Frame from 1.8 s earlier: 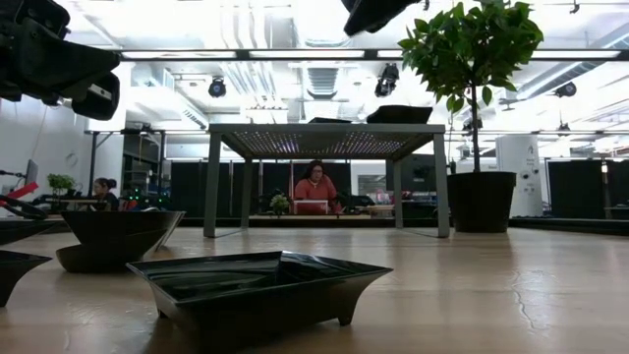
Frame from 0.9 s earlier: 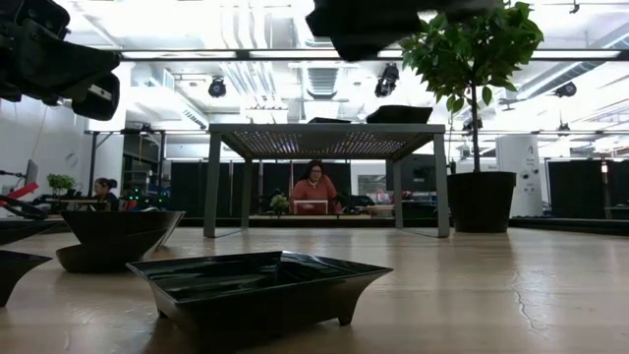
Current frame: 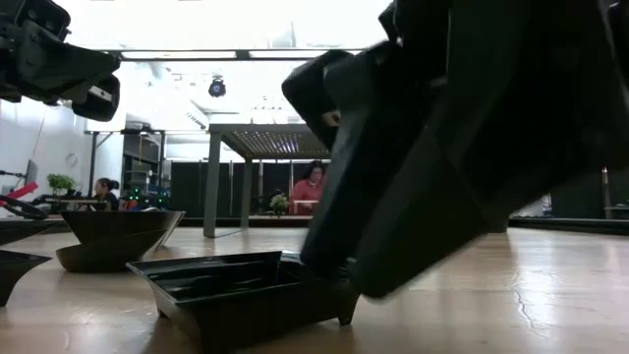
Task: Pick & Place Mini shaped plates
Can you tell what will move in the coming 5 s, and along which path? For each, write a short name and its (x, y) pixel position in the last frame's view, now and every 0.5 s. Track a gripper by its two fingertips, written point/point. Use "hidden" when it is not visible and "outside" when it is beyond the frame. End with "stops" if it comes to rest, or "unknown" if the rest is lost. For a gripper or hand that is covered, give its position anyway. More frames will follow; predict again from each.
black square mini plate: (259, 295) (261, 297) (282, 166) (302, 36) (312, 39) (320, 76) (328, 113) (330, 118) (331, 120) (331, 120) (324, 119)
robot's right gripper: (383, 266)/(342, 253) (360, 289)/(337, 278) (337, 214)/(337, 214) (327, 5)/(327, 5) (330, 70)/(330, 70) (340, 103)/(339, 103) (339, 107)/(339, 107) (341, 110)/(338, 105) (339, 103)/(336, 97) (347, 107)/(347, 107) (351, 119)/(351, 119)

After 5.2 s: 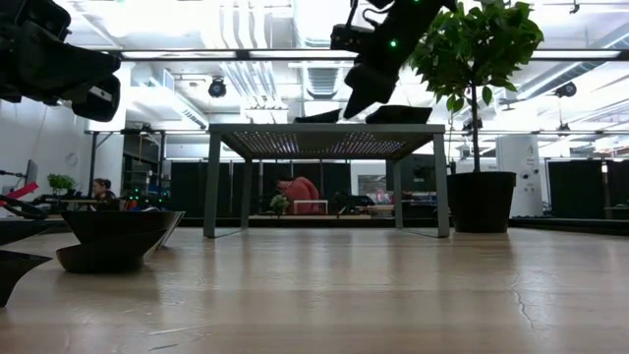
black square mini plate: (318, 119) (317, 119) (308, 119) (308, 119) (308, 119) (308, 119) (308, 120) (307, 117) (306, 112) (305, 118) (305, 122)
robot's right gripper: (347, 117)/(347, 117) (341, 108)/(341, 108) (333, 107)/(333, 107) (321, 94)/(321, 94) (317, 96)/(316, 91) (322, 107)/(321, 102) (321, 116)/(320, 113) (316, 107)/(316, 107) (312, 102)/(312, 102) (312, 106)/(312, 105) (319, 102)/(320, 97)

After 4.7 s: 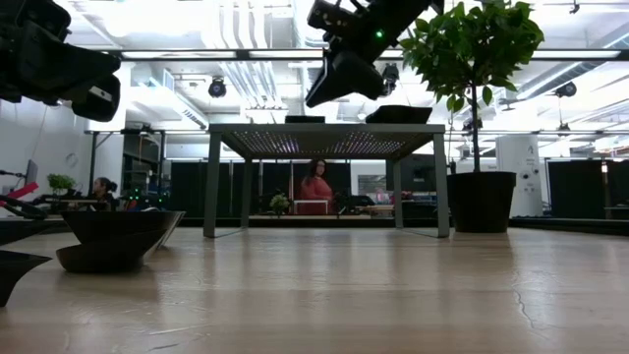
robot's left gripper: (114, 68)/(114, 68) (114, 68)/(114, 68) (114, 68)/(114, 68) (114, 68)/(113, 68) (114, 68)/(114, 68) (114, 68)/(114, 68) (114, 68)/(114, 68) (114, 69)/(114, 69) (114, 69)/(113, 69) (124, 61)/(124, 61) outside
robot's right gripper: (310, 105)/(309, 101) (325, 89)/(325, 88) (367, 51)/(367, 51) outside (519, 4)/(519, 4) (528, 48)/(527, 49) (527, 74)/(527, 74) (540, 89)/(540, 89) stops

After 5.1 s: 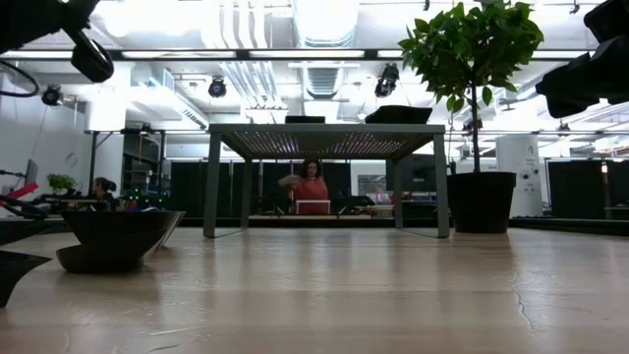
black deep angular mini dish: (124, 231) (124, 231) (124, 231) (124, 231) (124, 231) (124, 231) (125, 231) (166, 182) (254, 96) (309, 54) (332, 48)
robot's left gripper: outside (168, 6)/(168, 6) (177, 46)/(177, 46) (148, 107)/(148, 107) (141, 135)/(141, 134) (132, 193)/(126, 187) (138, 224)/(134, 224) (165, 183)/(165, 183) (273, 48)/(273, 48) (313, 34)/(313, 34) (327, 24)/(327, 24)

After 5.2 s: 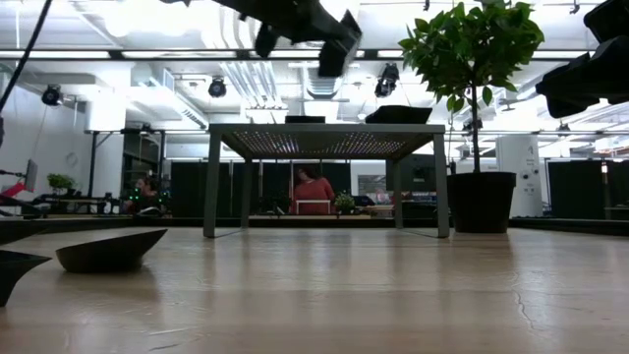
black deep angular mini dish: (340, 46) (373, 61) (387, 86) (389, 93) (393, 107) (396, 115) stops
robot's left gripper: (339, 25)/(339, 25) (379, 39)/(379, 39) (390, 65)/(390, 65) (393, 73)/(393, 73) (389, 76)/(396, 74) (385, 72)/(394, 70) (339, 58)/(343, 54) (294, 75)/(297, 68) (177, 141)/(168, 130) (134, 196)/(114, 189) (118, 228)/(97, 227)

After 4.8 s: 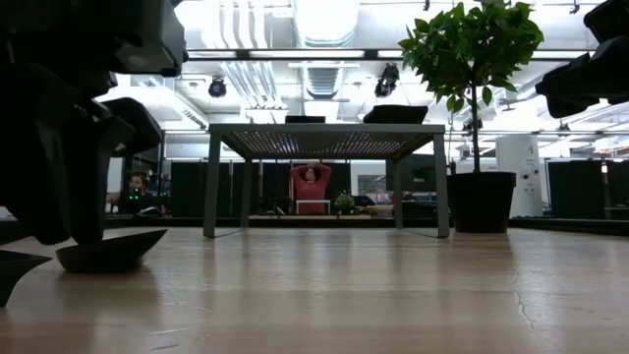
black teardrop mini plate: (108, 253) (116, 253) (117, 253) (121, 252) (127, 250) (158, 225) (251, 117) (306, 59) (320, 83) (321, 103) (320, 112)
robot's left gripper: (112, 221)/(88, 218) (134, 225)/(116, 225) (134, 234)/(115, 235) (140, 242)/(123, 244) (138, 240)/(133, 241) (166, 212)/(166, 212) (256, 110)/(256, 110) (312, 34)/(312, 34) (322, 74)/(322, 74) (321, 95)/(321, 95) (319, 107)/(319, 107)

